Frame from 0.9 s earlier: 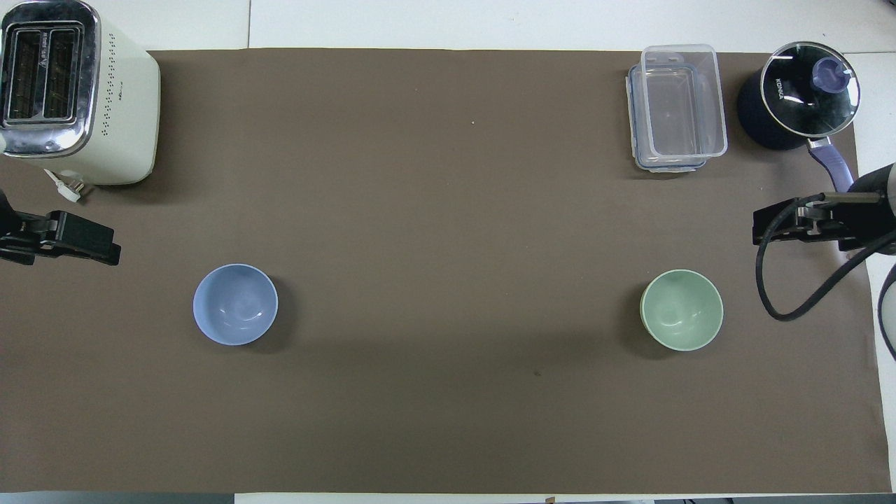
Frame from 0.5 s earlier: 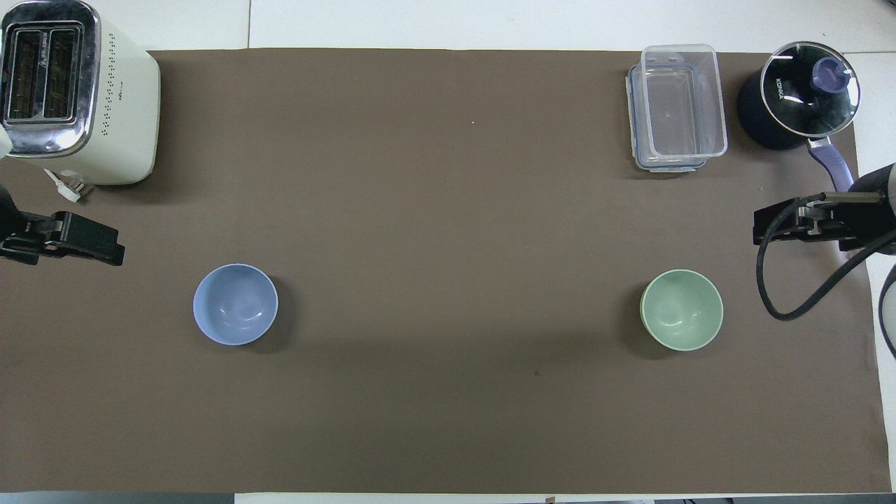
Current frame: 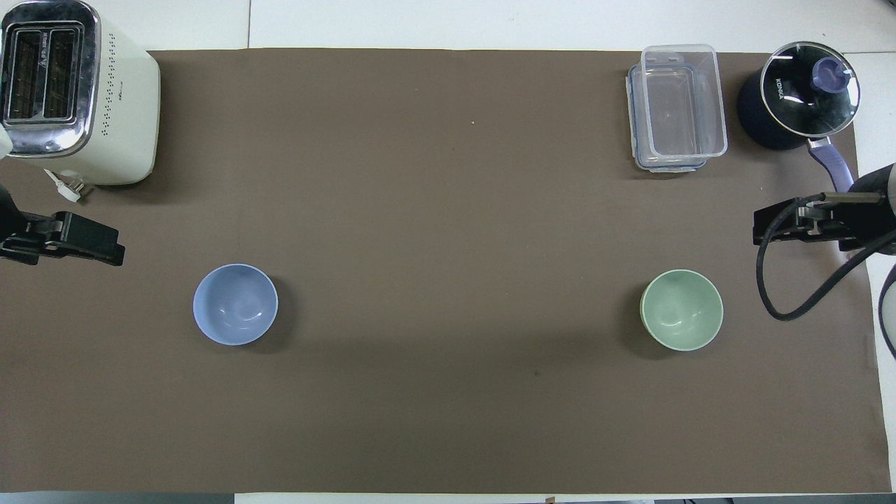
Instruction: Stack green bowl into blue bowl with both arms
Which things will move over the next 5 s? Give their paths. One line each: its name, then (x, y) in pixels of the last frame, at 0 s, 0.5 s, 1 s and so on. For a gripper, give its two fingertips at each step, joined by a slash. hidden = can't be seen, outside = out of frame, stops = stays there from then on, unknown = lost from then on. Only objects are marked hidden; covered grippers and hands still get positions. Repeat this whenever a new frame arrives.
blue bowl: (235, 304) (235, 304) (235, 304) (235, 304) (236, 304) (263, 296) (377, 274) (449, 302) (448, 301) (443, 300) (441, 300)
green bowl: (682, 309) (682, 309) (682, 309) (682, 309) (682, 309) (681, 313) (680, 326) (694, 305) (665, 282) (555, 278) (473, 277)
robot's left gripper: (113, 254)/(32, 254) (124, 251)/(46, 252) (200, 274)/(145, 272) (221, 298)/(172, 296) (209, 302)/(196, 301) (221, 268)/(219, 268) (381, 287)/(379, 287) (411, 297)/(409, 297) (417, 298)/(402, 297) (370, 266)/(312, 266) (175, 229)/(109, 230)
robot's right gripper: (840, 241)/(759, 236) (831, 246)/(752, 242) (794, 285)/(727, 285) (767, 314)/(707, 316) (749, 320)/(696, 322) (728, 324)/(696, 326) (715, 326)/(712, 326) (743, 295)/(740, 296) (692, 275)/(689, 275) (587, 278)/(584, 278) (505, 289)/(502, 288)

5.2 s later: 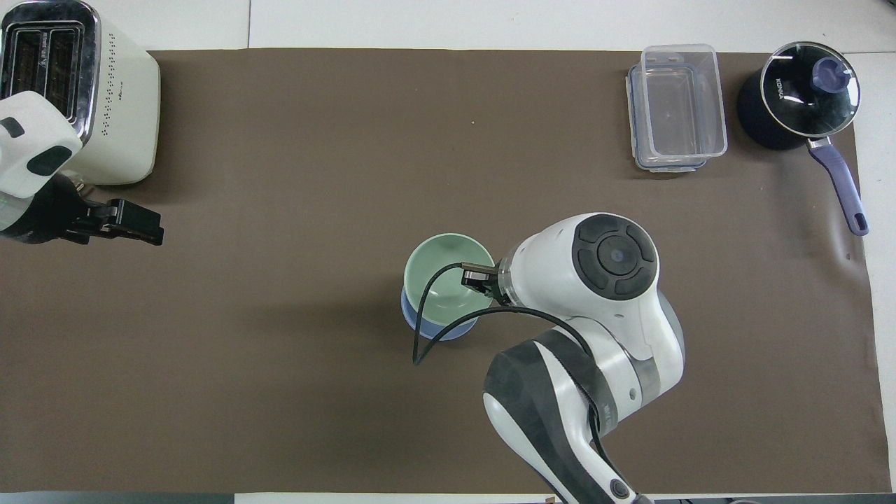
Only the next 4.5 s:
green bowl: (449, 279) (448, 288) (438, 293) stops
robot's left gripper: (155, 234)/(85, 234) (136, 244)/(62, 244) (126, 265)/(48, 264) (130, 242)/(54, 241) (132, 249)/(56, 248) (127, 246)/(50, 245) stops
robot's right gripper: (495, 291)/(492, 290) (489, 299)/(487, 299) (478, 303)/(476, 302) (474, 309)/(472, 308) (480, 316)/(472, 315) (503, 305)/(453, 296) (618, 259)/(560, 245) (759, 219)/(689, 211) (806, 211)/(731, 208) (805, 231)/(730, 228)

